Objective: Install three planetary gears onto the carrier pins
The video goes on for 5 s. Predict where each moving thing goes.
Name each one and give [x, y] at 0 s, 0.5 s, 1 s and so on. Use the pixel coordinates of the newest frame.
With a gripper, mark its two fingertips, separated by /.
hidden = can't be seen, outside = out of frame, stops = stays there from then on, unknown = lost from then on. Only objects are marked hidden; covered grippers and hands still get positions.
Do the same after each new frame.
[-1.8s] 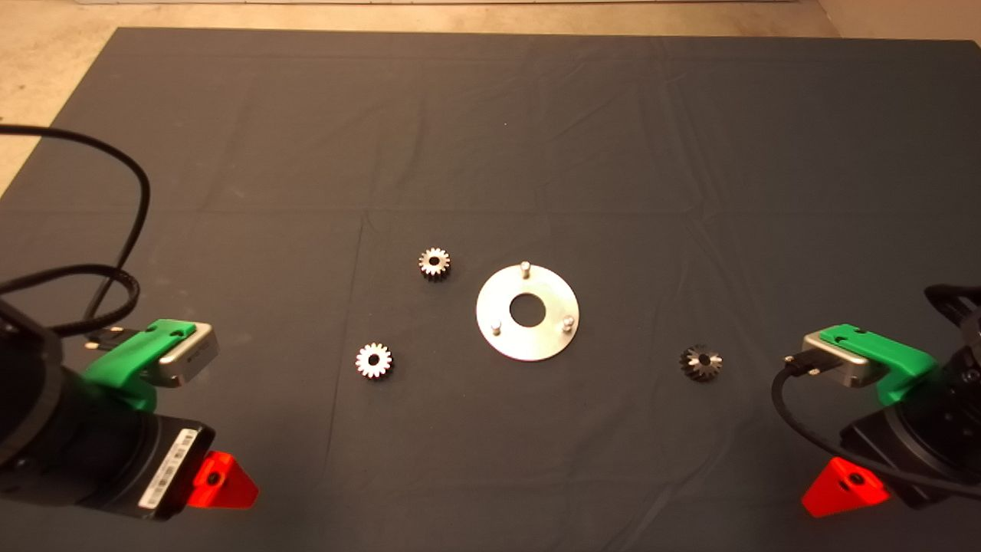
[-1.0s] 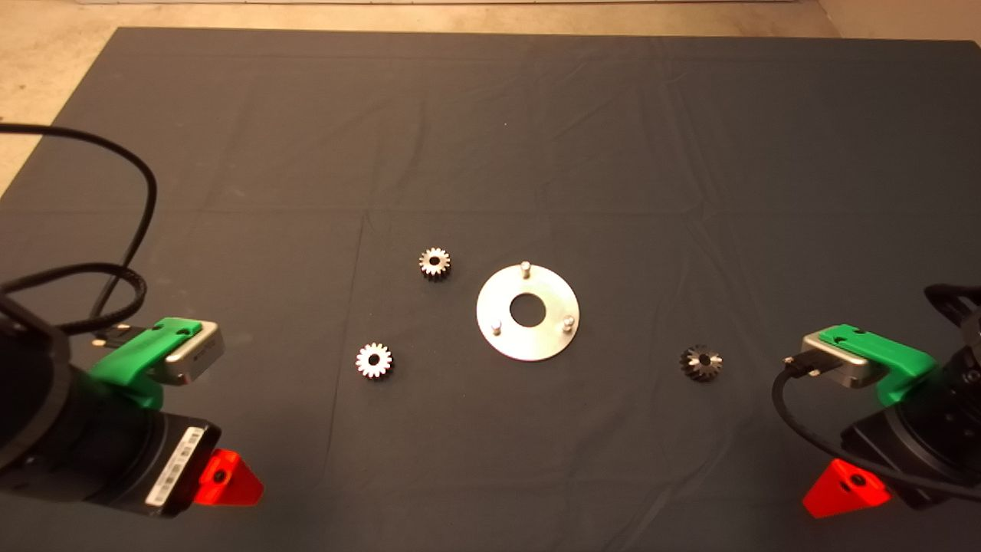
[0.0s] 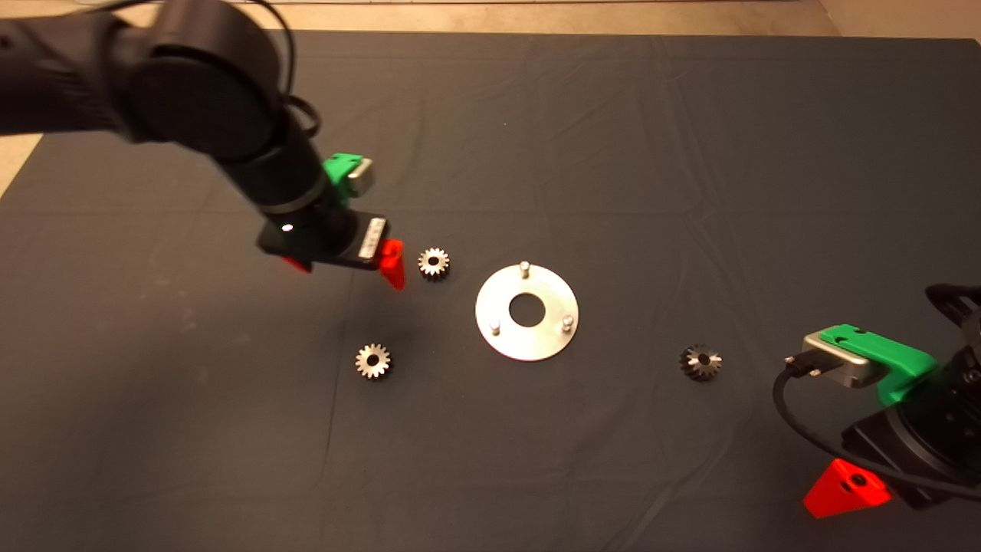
robot's left gripper: [311, 275]/[390, 283] [379, 249]/[452, 259] [391, 277]/[460, 289] [406, 273]/[473, 283] [408, 261]/[473, 270] [408, 258]/[472, 268] [410, 266]/[473, 277] [405, 262]/[466, 271] [405, 258]/[463, 267] [405, 257]/[455, 264] [409, 258]/[452, 264]

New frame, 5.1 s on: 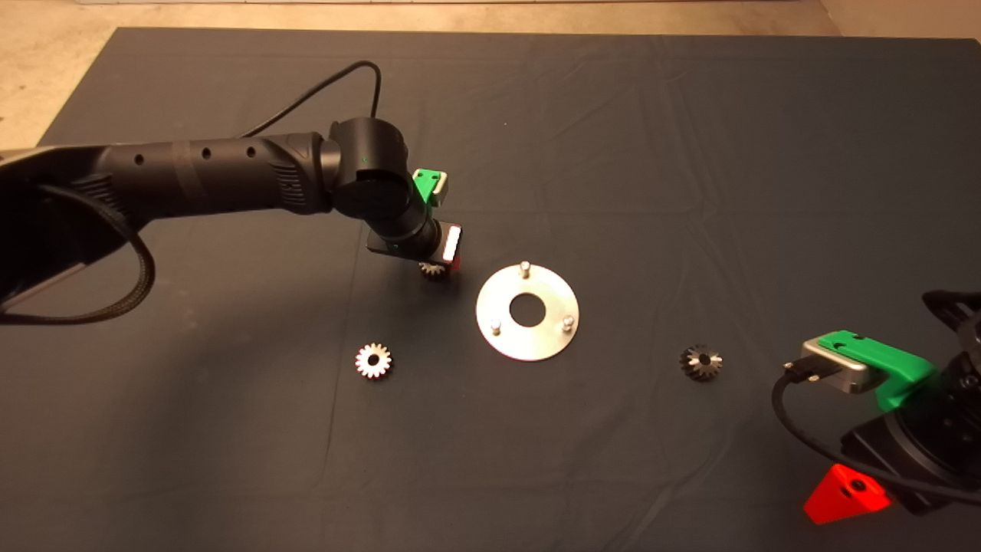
small silver gear: [434, 264] [434, 264] [434, 264] [434, 264] [434, 264] [432, 263] [431, 262] [432, 264] [447, 258] [458, 254] [475, 251]
robot's left gripper: [409, 258]/[452, 264] [410, 258]/[452, 264] [415, 262]/[451, 267] [415, 264]/[451, 270] [416, 262]/[448, 267] [419, 262]/[445, 266] [421, 262]/[443, 266] [425, 263]/[445, 266] [454, 268]/[474, 274] [452, 248]/[471, 256] [479, 244]/[498, 255]

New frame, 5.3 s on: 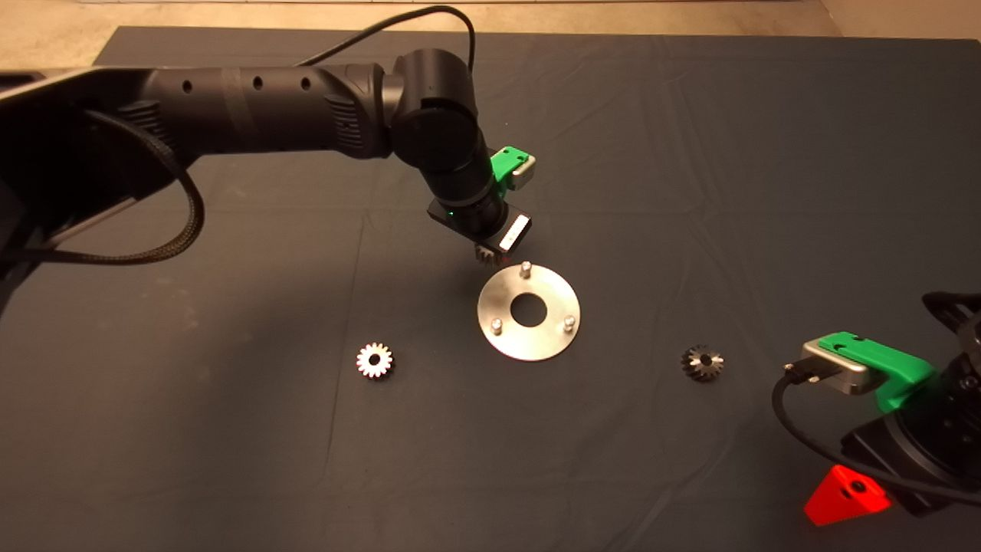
small silver gear: [489, 250] [507, 245] [512, 245] [510, 247] [508, 248] [508, 244] [506, 240] [504, 237] [507, 237] [513, 252] [515, 254]
robot's left gripper: [485, 245]/[504, 255] [512, 243]/[532, 250] [503, 244]/[525, 250] [500, 247]/[522, 251] [501, 247]/[523, 251] [501, 244]/[523, 248] [499, 242]/[521, 246] [498, 239]/[519, 242] [500, 236]/[521, 239] [507, 251]/[528, 253] [509, 253]/[530, 254]
robot's right gripper: [821, 517]/[904, 481] [822, 522]/[904, 486] [822, 522]/[904, 486] [822, 522]/[904, 486] [833, 519]/[918, 489] [843, 523]/[915, 481] [824, 470]/[878, 423] [806, 422]/[855, 379] [802, 414]/[851, 371] stops

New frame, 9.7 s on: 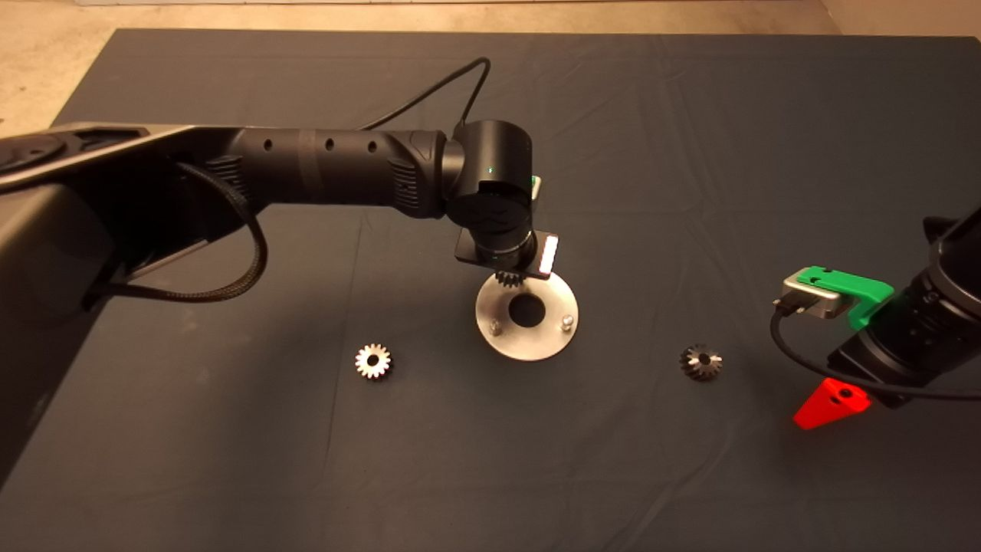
small silver gear: [509, 273] [510, 271] [512, 268] [510, 268] [508, 264] [498, 245] [505, 250] [511, 254] [516, 252] stops
robot's left gripper: [503, 268]/[525, 272] [503, 266]/[524, 270] [504, 265]/[526, 268] [504, 264]/[525, 268] [502, 263]/[524, 266] [492, 244]/[514, 248] [503, 248]/[525, 251] [504, 248]/[526, 251] [508, 248]/[530, 250] [515, 248]/[537, 250] [514, 255]/[536, 257]

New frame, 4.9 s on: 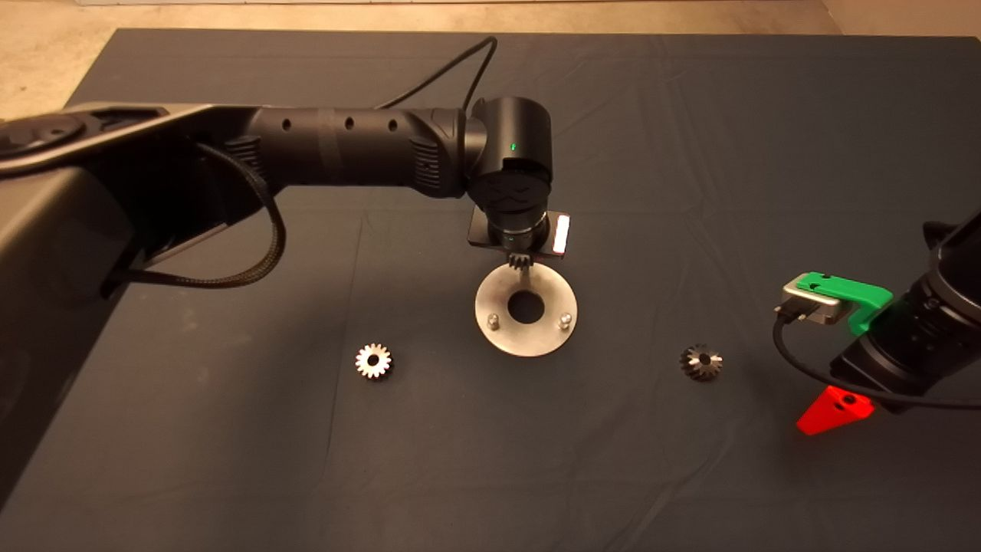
robot's left gripper: [514, 252]/[535, 255] [513, 254]/[534, 256] [515, 254]/[536, 256] [516, 254]/[538, 255] [517, 260]/[539, 262] [517, 260]/[539, 262] [515, 259]/[542, 262] [495, 254]/[529, 258] [385, 287]/[432, 293] [335, 306]/[397, 314] [330, 324]/[399, 328]
robot's right gripper: [807, 424]/[854, 381] [807, 424]/[853, 380] [807, 424]/[853, 380] [807, 424]/[854, 380] [811, 424]/[857, 381] [812, 423]/[859, 381] [812, 423]/[859, 381] [812, 425]/[860, 382] [814, 430]/[861, 387] [818, 444]/[862, 396] [829, 464]/[869, 413]

